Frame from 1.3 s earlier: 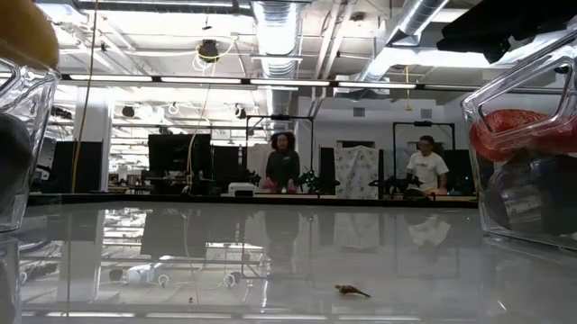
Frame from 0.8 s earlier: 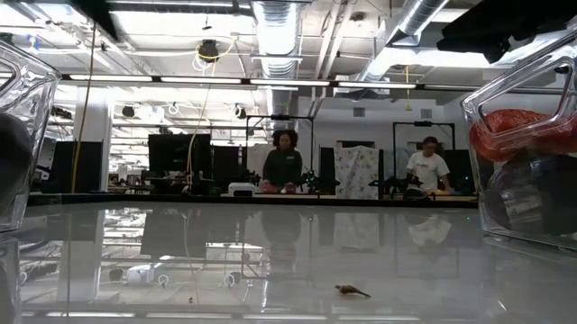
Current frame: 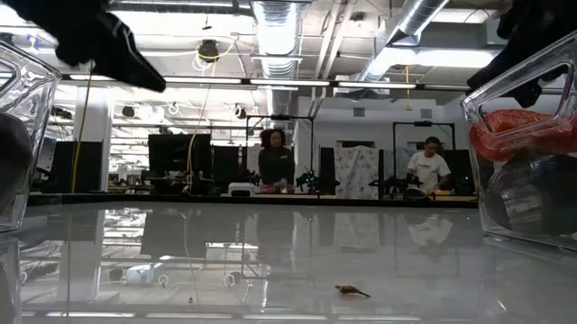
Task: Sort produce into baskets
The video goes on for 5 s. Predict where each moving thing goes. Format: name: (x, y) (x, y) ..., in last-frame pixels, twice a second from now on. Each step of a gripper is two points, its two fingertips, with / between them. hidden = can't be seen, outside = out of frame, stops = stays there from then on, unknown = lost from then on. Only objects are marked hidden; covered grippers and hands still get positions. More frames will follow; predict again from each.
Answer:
robot's left gripper: (165, 81)/(165, 87) (164, 96)/(160, 96) (169, 94)/(169, 90) (176, 96)/(177, 89) (172, 115)/(171, 109) (173, 101)/(173, 98) (158, 141)/(161, 142) (158, 145)/(162, 141) (158, 145)/(162, 141) (160, 131)/(164, 125) (160, 126)/(164, 119)
robot's right gripper: (466, 84)/(464, 97) (462, 102)/(462, 114) (463, 78)/(461, 90) (448, 70)/(445, 83) (449, 81)/(446, 92) (448, 82)/(446, 96) stops

